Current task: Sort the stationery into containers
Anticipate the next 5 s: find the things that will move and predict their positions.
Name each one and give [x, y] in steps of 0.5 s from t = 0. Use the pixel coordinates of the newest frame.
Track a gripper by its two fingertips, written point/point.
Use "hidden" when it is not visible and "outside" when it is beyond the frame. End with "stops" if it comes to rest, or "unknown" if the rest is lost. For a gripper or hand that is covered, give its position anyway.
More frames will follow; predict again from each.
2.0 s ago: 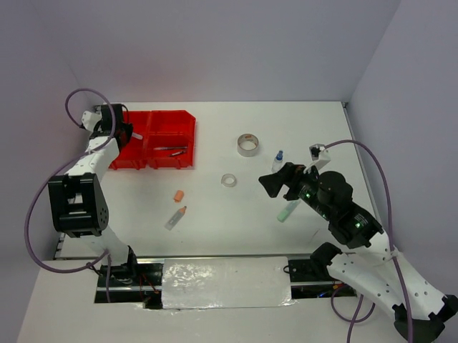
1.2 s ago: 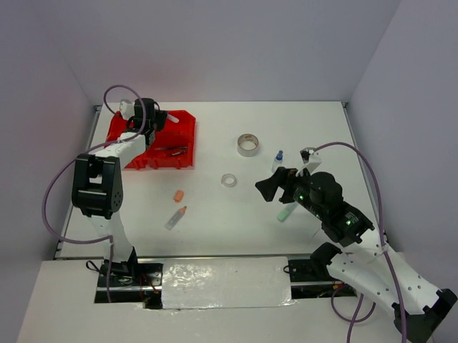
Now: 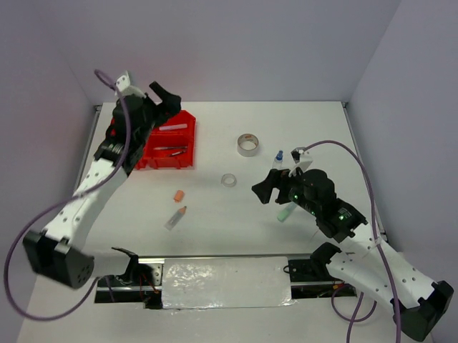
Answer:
orange-tipped highlighter body: [175, 218] [175, 218] [175, 218] hidden hidden [182, 200] [153, 189] [125, 178] [129, 178] [143, 181] [194, 191]
robot's left gripper: [158, 110]/[178, 97] [168, 196]/[192, 196] [165, 217]/[187, 217] [170, 221]/[185, 221] [182, 227]/[189, 227] [183, 225]/[191, 225] [137, 182]/[146, 180] [128, 186]/[136, 186] [134, 188]/[142, 188] [134, 188]/[142, 188] [187, 196]/[193, 200]
robot's right gripper: [253, 186]/[273, 183] [252, 190]/[272, 188] [251, 195]/[270, 192] [251, 196]/[270, 193] [252, 196]/[270, 193] [249, 193]/[268, 191] [196, 177]/[219, 178] [173, 184]/[195, 186] [176, 192]/[192, 193] [185, 193]/[192, 194] [215, 180]/[222, 180]

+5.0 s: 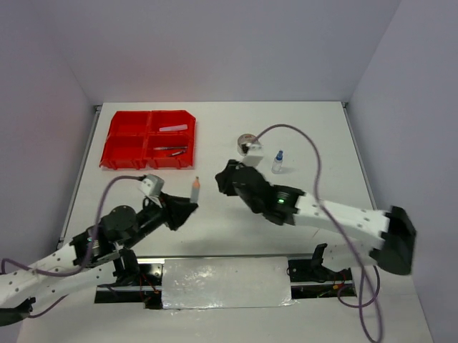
orange-tipped highlighter body: [195, 191] [237, 222] [235, 231] [236, 231] [233, 228] [232, 225] [232, 222] [233, 218] [234, 215] [233, 210] [236, 211]
orange highlighter cap: hidden [255, 170] [246, 197] [241, 201] [237, 206] [232, 207] [232, 206] [233, 203] [235, 201] stops
robot's left gripper: [193, 199]/[199, 203] [237, 226]/[235, 235] [236, 233]/[231, 242] [239, 233]/[235, 242] [234, 229]/[230, 238] [233, 225]/[230, 235] [233, 223]/[230, 233] [233, 218]/[232, 228] [235, 215]/[233, 225] [234, 212]/[232, 222] [237, 214]/[236, 225]
robot's right gripper: [218, 175]/[224, 175] [250, 170]/[253, 164] [241, 198]/[240, 189] [236, 202]/[235, 193] [230, 206]/[229, 197] [228, 207]/[227, 198] [228, 206]/[228, 197] [231, 204]/[231, 195] [232, 208]/[231, 196] [230, 221]/[228, 196] [227, 215]/[227, 199]

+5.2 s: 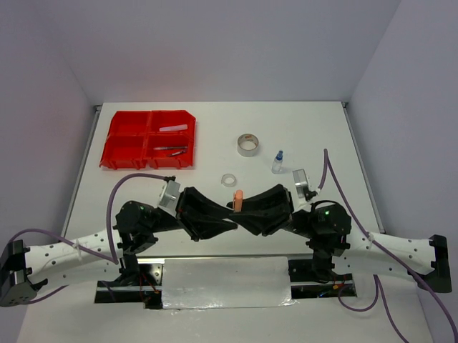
orange-tipped highlighter body: [237, 212] [237, 210] [235, 209] [235, 211] [237, 219] [238, 222] [238, 222] [237, 215] [230, 209] [222, 205] [218, 209]
orange highlighter cap: [238, 200] [239, 199] [236, 197] [236, 200] [241, 207] [245, 209] [246, 209] [246, 203] hidden hidden hidden
robot's left gripper: [237, 214]/[236, 224] [243, 208]/[241, 224] [246, 212]/[245, 222] [244, 216]/[243, 226] [246, 226]/[244, 237] [245, 226]/[244, 237] [244, 227]/[242, 238] [240, 222]/[239, 232] [231, 216]/[230, 225] [226, 211]/[225, 219] [223, 218]/[222, 226]
robot's right gripper: [227, 212]/[227, 203] [227, 211]/[227, 202] [224, 209]/[225, 199] [230, 217]/[233, 186] [227, 206]/[233, 176] [222, 207]/[223, 198] [222, 209]/[223, 201] [225, 204]/[224, 197] [216, 196]/[215, 190] [210, 189]/[210, 183] [201, 195]/[203, 188]

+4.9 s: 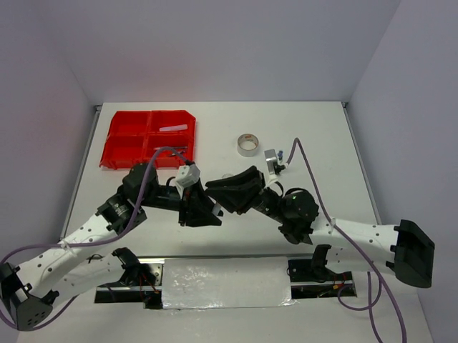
orange-tipped highlighter body: [218, 206] [216, 217] hidden hidden [178, 115] [175, 118] [176, 122] [177, 125] hidden [177, 125] [177, 125]
orange highlighter cap: hidden [219, 208] hidden hidden hidden hidden hidden [166, 124] stops
robot's left gripper: [223, 212]/[222, 221] [222, 221]/[223, 230] [208, 154]/[215, 155] [181, 119]/[186, 113] [181, 114]/[184, 108] [180, 118]/[183, 111] [176, 122]/[181, 106] [183, 110]/[202, 98] [223, 131]/[245, 130] [228, 135]/[249, 135] [227, 134]/[250, 138]
robot's right gripper: [203, 191]/[204, 185] [210, 180]/[225, 167] [274, 162]/[290, 155] [267, 175]/[286, 167] [265, 180]/[285, 170] [264, 181]/[284, 171] [258, 184]/[278, 172] [259, 182]/[281, 173] [269, 187]/[290, 182] [269, 188]/[292, 184] [275, 187]/[299, 185]

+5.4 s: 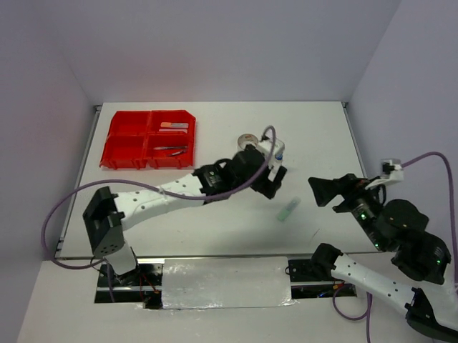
green highlighter: [288, 209] hidden hidden hidden [200, 109] [185, 104] [173, 108] [175, 125] [175, 128] stops
robot's left gripper: [258, 168]/[280, 183] [277, 204]/[293, 219] [281, 205]/[294, 215] [269, 213]/[274, 218] [204, 117]/[211, 115] [183, 107]/[187, 102] [171, 110]/[174, 104] [168, 120]/[172, 111] [173, 111]/[182, 97] [236, 100]/[255, 99] [235, 140]/[249, 143]
robot's right gripper: [308, 175]/[331, 177] [329, 177]/[350, 181] [329, 180]/[349, 183] [331, 181]/[350, 183] [323, 179]/[344, 180] [299, 181]/[321, 179] [294, 182]/[317, 179] stops

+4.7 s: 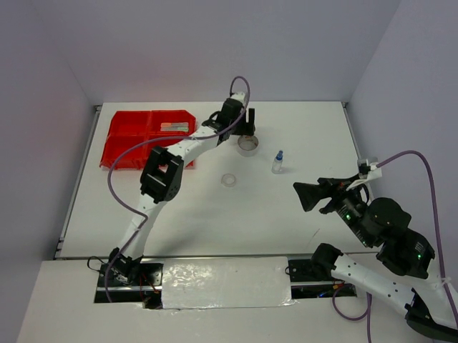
large tape roll: [248, 145] [247, 146] [214, 120] [153, 121] [131, 144] [126, 145] [124, 149] stops
robot's left gripper: [237, 126]/[254, 128] [239, 145]/[244, 146] [222, 115]/[225, 115] [123, 141]/[125, 139] [116, 152]/[118, 150] [117, 152]/[120, 149] [111, 156]/[125, 141] [174, 134]/[197, 129] [216, 183]/[236, 188] [212, 174]/[224, 176] [218, 177]/[225, 178]
robot's right gripper: [293, 180]/[316, 176] [293, 181]/[316, 176] [292, 182]/[315, 177] [283, 183]/[306, 177] [275, 183]/[298, 177] [271, 184]/[293, 177] [270, 184]/[292, 177] [274, 184]/[295, 177] [280, 186]/[300, 179] stops

